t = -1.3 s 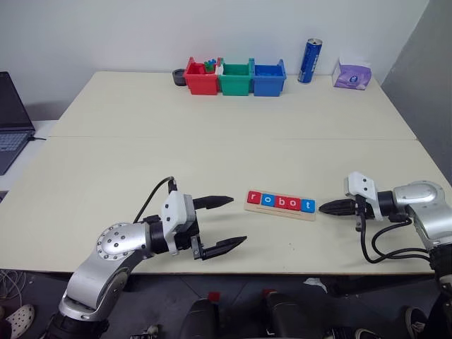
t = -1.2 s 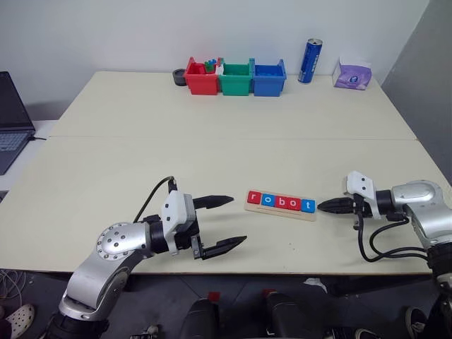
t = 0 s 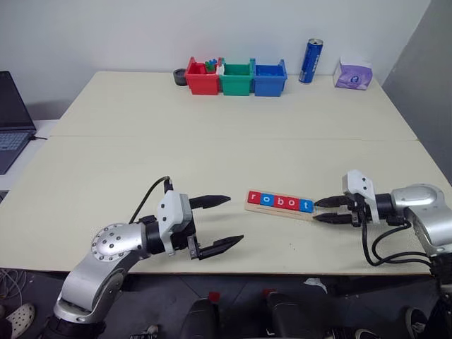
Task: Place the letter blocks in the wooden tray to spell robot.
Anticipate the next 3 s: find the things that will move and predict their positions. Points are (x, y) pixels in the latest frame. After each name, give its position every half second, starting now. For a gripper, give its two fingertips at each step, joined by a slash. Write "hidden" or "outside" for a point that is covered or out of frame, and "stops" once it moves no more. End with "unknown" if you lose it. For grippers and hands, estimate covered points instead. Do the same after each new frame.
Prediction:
left gripper: (231, 198)/(244, 236) (227, 202)/(241, 239) (227, 201)/(241, 238) (228, 200)/(242, 237) (223, 199)/(237, 235) (209, 201)/(225, 233) (203, 206)/(220, 236)
right gripper: (314, 204)/(313, 218) (302, 224)/(301, 232) (304, 226)/(304, 227) (305, 220)/(305, 222) (307, 214)/(306, 222) (312, 211)/(303, 230) (316, 212)/(300, 235)

